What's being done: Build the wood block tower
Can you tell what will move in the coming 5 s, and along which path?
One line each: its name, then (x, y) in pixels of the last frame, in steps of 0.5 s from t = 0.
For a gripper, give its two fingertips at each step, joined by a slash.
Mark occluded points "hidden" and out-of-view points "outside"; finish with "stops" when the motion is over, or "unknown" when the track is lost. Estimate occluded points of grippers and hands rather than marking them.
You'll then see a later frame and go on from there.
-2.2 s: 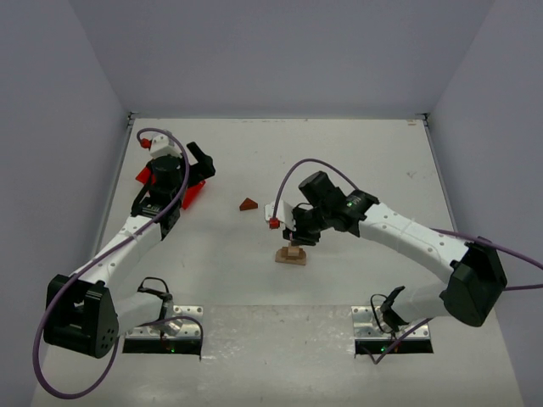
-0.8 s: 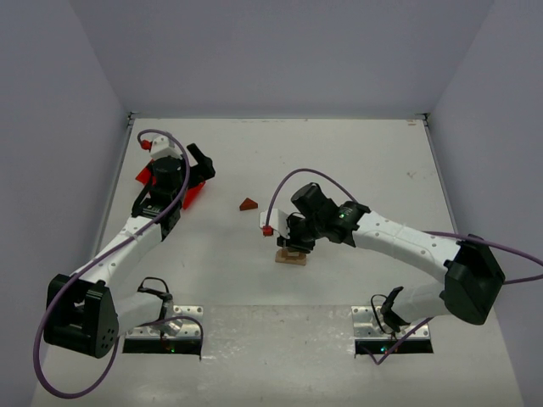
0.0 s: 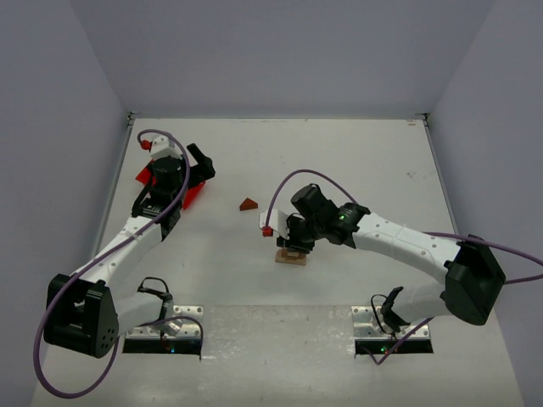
robot's left gripper: (181, 169)/(209, 160) (181, 169)/(209, 160) (181, 169)/(209, 160) (181, 169)/(209, 160) (181, 169)/(209, 160) (182, 169)/(209, 160) (187, 168)/(214, 160) (201, 165)/(227, 159) (234, 184)/(259, 181) (245, 196)/(259, 195) (250, 200)/(251, 200)
robot's right gripper: (287, 250)/(287, 242) (287, 250)/(287, 242) (287, 251)/(287, 242) (286, 254)/(287, 237) (285, 251)/(286, 233) (284, 252)/(285, 234) (260, 226)/(268, 194) (278, 176)/(308, 162) (314, 178)/(344, 175) (314, 186)/(342, 182) (316, 186)/(344, 183)

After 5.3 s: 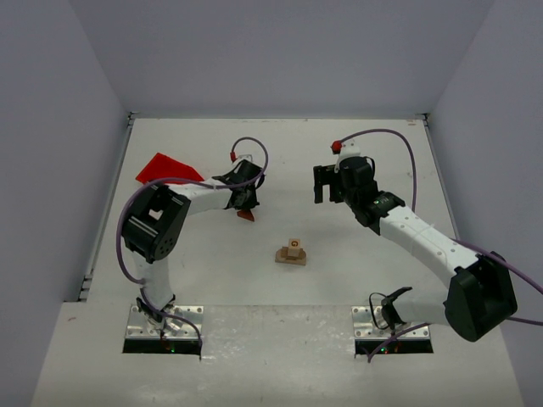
red-brown triangular roof block: (246, 215) (245, 217) (245, 217) hidden (250, 204) (254, 168) hidden hidden hidden hidden (346, 172)
robot's left gripper: (251, 204)/(251, 204) (248, 193)/(248, 193) (211, 190)/(211, 190) (210, 192)/(210, 192) (211, 198)/(236, 190) (205, 194)/(231, 185) (199, 189)/(225, 179) (191, 184)/(218, 172) stops
robot's right gripper: (316, 186)/(345, 183) (293, 199)/(315, 186) (243, 227)/(256, 206) (248, 223)/(252, 218) (256, 210)/(256, 209) (262, 167)/(262, 167) (353, 161)/(354, 161) (356, 168)/(357, 167) (347, 178)/(354, 167) (327, 165)/(346, 145) (332, 180)/(350, 167)

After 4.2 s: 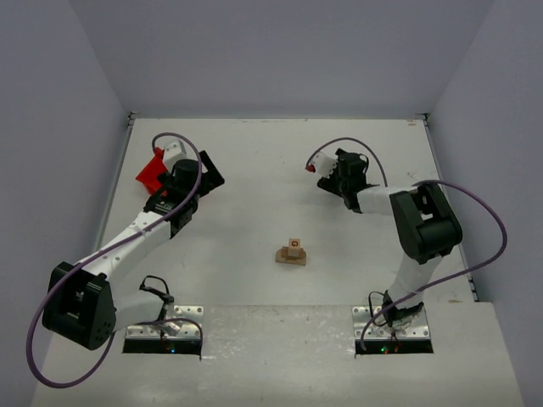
red-brown triangular roof block: hidden hidden (346, 172) (346, 172) (345, 171) (339, 165) (319, 181) (300, 197) (295, 212) (293, 233) (293, 237)
robot's left gripper: (188, 183)/(215, 172) (188, 183)/(215, 172) (188, 182)/(216, 172) (188, 182)/(216, 172) (188, 180)/(216, 170) (190, 181)/(218, 171) (193, 179)/(221, 170) (192, 181)/(220, 172) (201, 168)/(229, 162) stops
robot's right gripper: (340, 180)/(354, 161) (328, 167)/(346, 149) (332, 183)/(350, 171) (335, 178)/(354, 165) (338, 174)/(349, 167) (340, 173)/(345, 170) (311, 175)/(314, 168) (295, 205)/(296, 198) (293, 209)/(296, 202) (291, 233)/(293, 226) (291, 239)/(293, 232)

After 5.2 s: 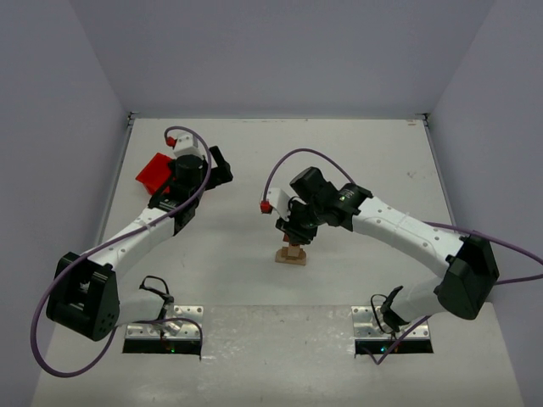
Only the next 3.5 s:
robot's left gripper: (199, 171)/(227, 165) (199, 172)/(227, 166) (199, 172)/(227, 166) (200, 172)/(228, 166) (200, 172)/(228, 166) (201, 172)/(229, 166) (191, 169)/(218, 161) (175, 173)/(201, 161)
robot's right gripper: (290, 240)/(292, 233) (291, 243)/(293, 236) (291, 245)/(293, 238) (291, 245)/(293, 238) (291, 249)/(294, 235) (289, 254)/(296, 224) (308, 189)/(333, 172) (344, 187)/(373, 191)

